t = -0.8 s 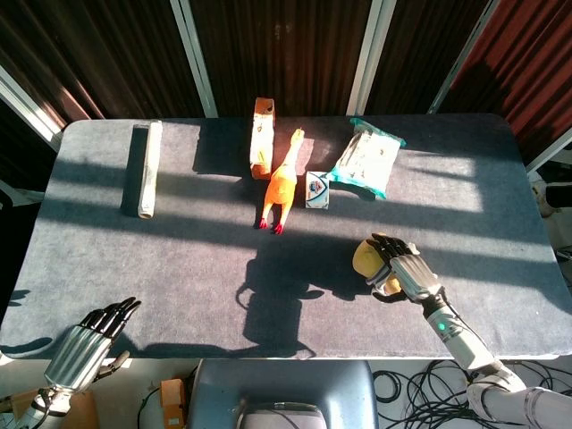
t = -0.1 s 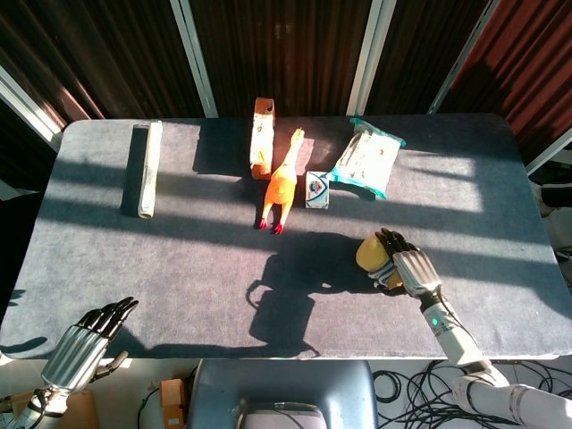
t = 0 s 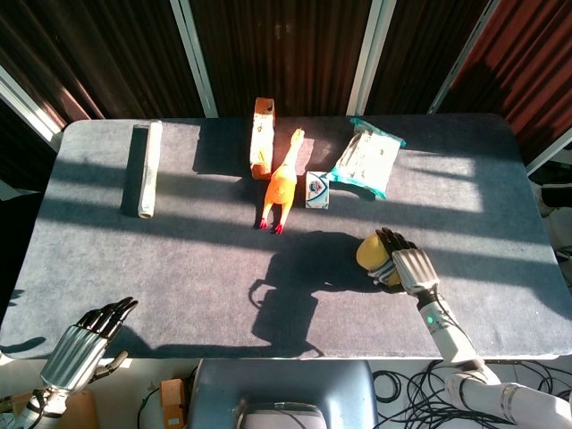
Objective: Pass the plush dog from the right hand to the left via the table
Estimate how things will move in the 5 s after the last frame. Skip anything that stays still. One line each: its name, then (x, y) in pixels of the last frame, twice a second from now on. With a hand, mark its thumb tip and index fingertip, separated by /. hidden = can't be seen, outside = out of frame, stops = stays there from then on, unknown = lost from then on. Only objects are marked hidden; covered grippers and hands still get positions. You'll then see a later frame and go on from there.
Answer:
yellow plush dog with striped scarf: (382, 262) (328, 279) (286, 290) (275, 290) (281, 288) (283, 291) (283, 291) (283, 291) (283, 291) (281, 291) (236, 272)
left robot hand: (126, 352)/(137, 301) (124, 352)/(135, 301) (122, 352)/(132, 300) (123, 353)/(133, 301) (126, 354)/(138, 302) (140, 350)/(158, 302) (176, 342)/(203, 302) (219, 332)/(248, 293) (254, 322)/(282, 281) (257, 319)/(277, 281) (217, 300)/(230, 261)
right robot hand: (378, 283)/(376, 231) (314, 288)/(313, 253) (265, 294)/(261, 265) (258, 297)/(246, 252) (310, 298)/(299, 240) (396, 308)/(390, 250) (433, 321)/(431, 263) (439, 332)/(434, 274) stops

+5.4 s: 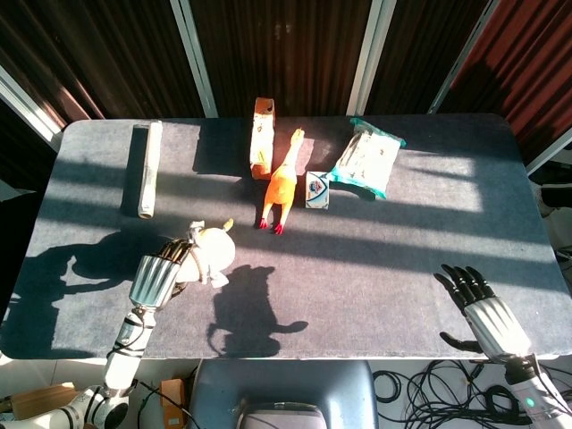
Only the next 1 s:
yellow plush dog with striped scarf: (201, 256) (171, 275) (171, 276)
left robot hand: (185, 284)/(193, 245) (158, 304)/(160, 264) (157, 309)/(161, 260)

